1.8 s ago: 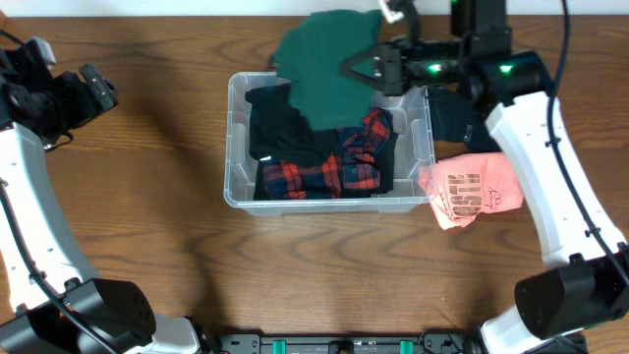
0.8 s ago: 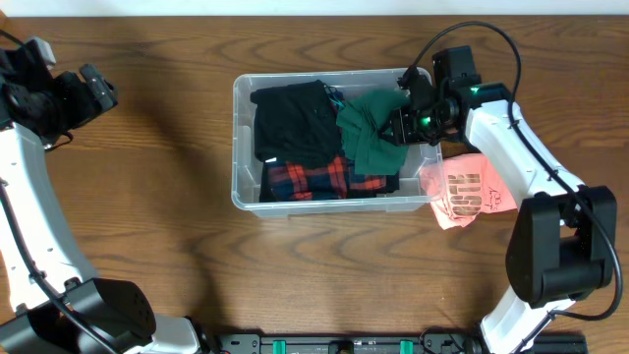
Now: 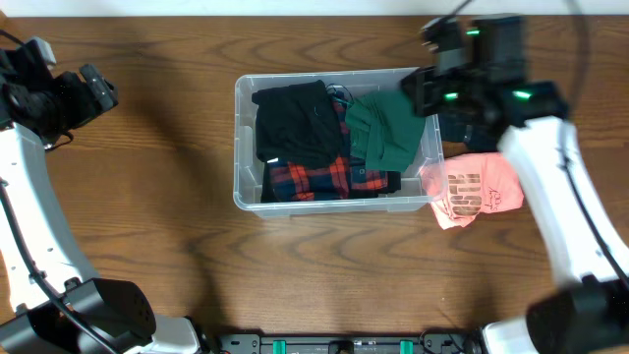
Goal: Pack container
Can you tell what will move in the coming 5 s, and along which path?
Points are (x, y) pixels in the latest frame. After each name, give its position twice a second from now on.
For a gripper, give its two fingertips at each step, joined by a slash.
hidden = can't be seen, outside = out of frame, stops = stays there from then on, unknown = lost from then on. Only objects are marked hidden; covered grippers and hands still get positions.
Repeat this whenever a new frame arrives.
dark navy folded garment: (473, 121) (473, 121) (473, 121) (473, 121) (473, 121) (475, 113) (489, 76) (449, 53) (367, 85) (347, 109) (349, 111)
robot's right gripper: (398, 86)/(401, 86) (364, 135)/(364, 135) (498, 47)/(542, 56) (508, 116)/(534, 139) (496, 126)/(520, 148) (490, 129)/(499, 139) (497, 119)/(497, 120) (495, 49)/(496, 49) (375, 82)/(376, 82) (379, 117)/(382, 117) (395, 80)/(423, 80)

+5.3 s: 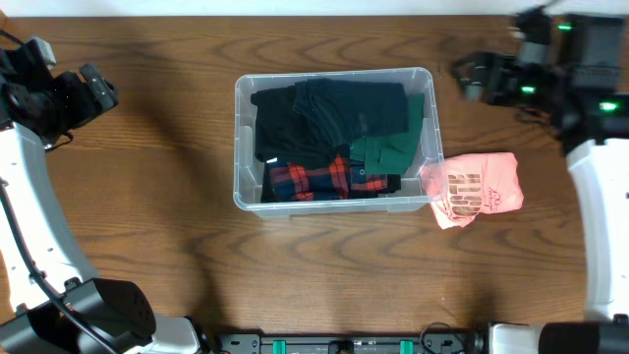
pink printed shirt: (472, 187) (472, 187) (472, 187) (471, 187) (470, 191) (521, 61) (428, 108) (354, 150) (358, 166) (365, 164) (364, 169)
robot's right gripper: (460, 68)/(501, 77) (547, 138)/(584, 163) (496, 163)/(525, 182) (479, 173)/(500, 182) (490, 178)/(490, 179) (547, 54)/(548, 54) (414, 75)/(415, 75) (374, 150)/(375, 150) (377, 159)/(387, 165) (397, 96)/(419, 98) (321, 150)/(336, 148)

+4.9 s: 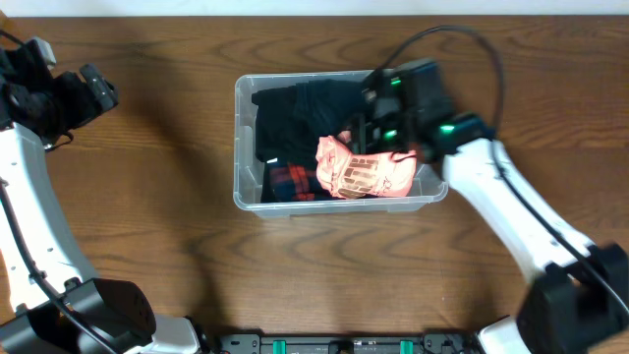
robot's right gripper: (331, 138)/(347, 136) (323, 157)/(339, 153) (318, 81)/(352, 65) (297, 119)/(328, 106) (301, 108)/(340, 85) (297, 155)/(329, 133) (297, 149)/(336, 122) (377, 120)/(438, 90) (401, 138)/(466, 108) (470, 112)/(546, 101) (494, 163)/(561, 164)

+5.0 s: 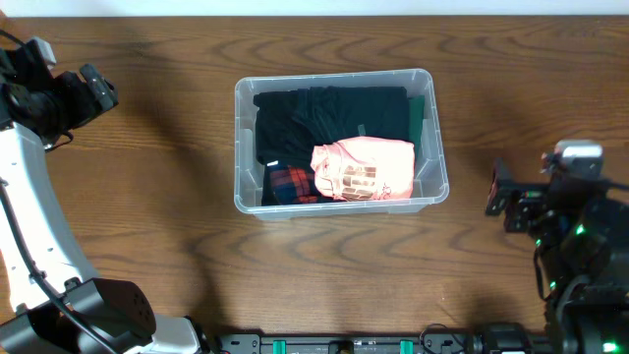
robot's left gripper: (68, 115)/(114, 88) (68, 115)/(114, 88) (68, 115)/(114, 88) (68, 115)/(114, 88) (68, 115)/(114, 88) (68, 115)/(114, 88) (68, 115)/(114, 88) (68, 115)/(114, 88) (68, 114)/(114, 88) (48, 82)/(114, 79) (81, 89)/(153, 105)
robot's right gripper: (494, 163)/(561, 164) (471, 206)/(529, 209) (464, 216)/(518, 219) (457, 221)/(509, 224) stops

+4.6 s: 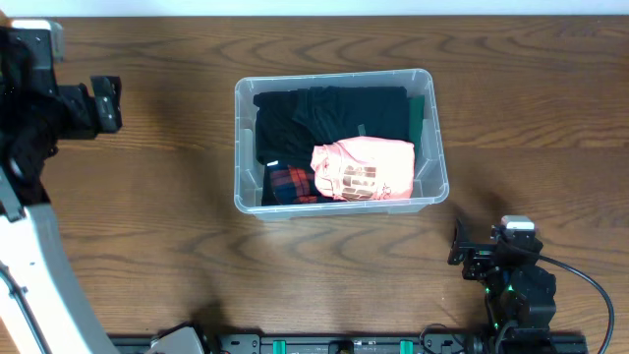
robot's left gripper: (49, 77)/(118, 80) (97, 94)/(167, 114) (168, 144)/(225, 174) (187, 187)/(238, 216) (194, 210)/(243, 237) (204, 222)/(250, 249) (208, 228)/(252, 253) (196, 222)/(244, 240) (165, 198)/(222, 205) (171, 199)/(225, 205) (171, 199)/(225, 205)

